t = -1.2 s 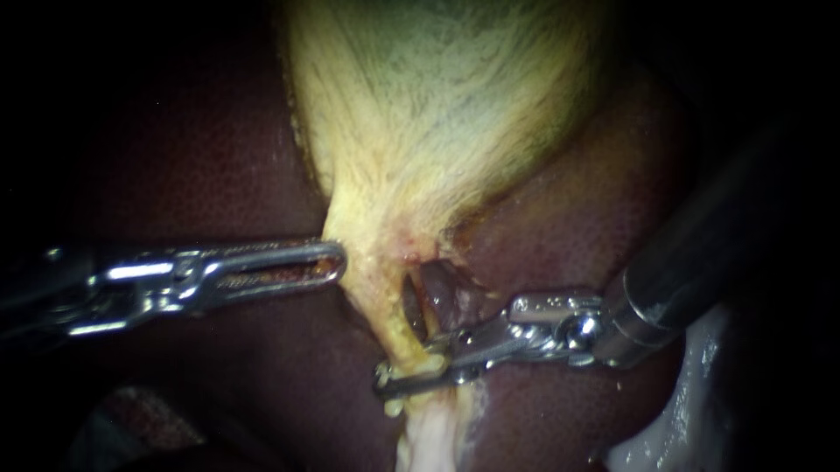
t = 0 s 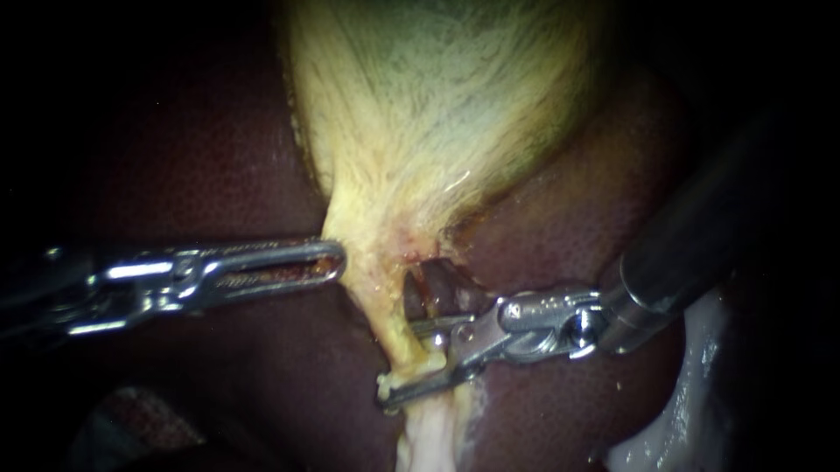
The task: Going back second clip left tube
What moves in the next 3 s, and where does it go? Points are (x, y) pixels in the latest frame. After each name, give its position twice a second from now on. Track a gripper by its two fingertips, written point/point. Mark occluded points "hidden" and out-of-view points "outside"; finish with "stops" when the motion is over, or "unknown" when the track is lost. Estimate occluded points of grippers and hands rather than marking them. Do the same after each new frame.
right gripper: (391, 330)/(382, 405) (395, 333)/(389, 411) (399, 337)/(396, 416) (434, 307)/(436, 385) (472, 283)/(478, 362) (501, 268)/(511, 351) (507, 258)/(518, 344)

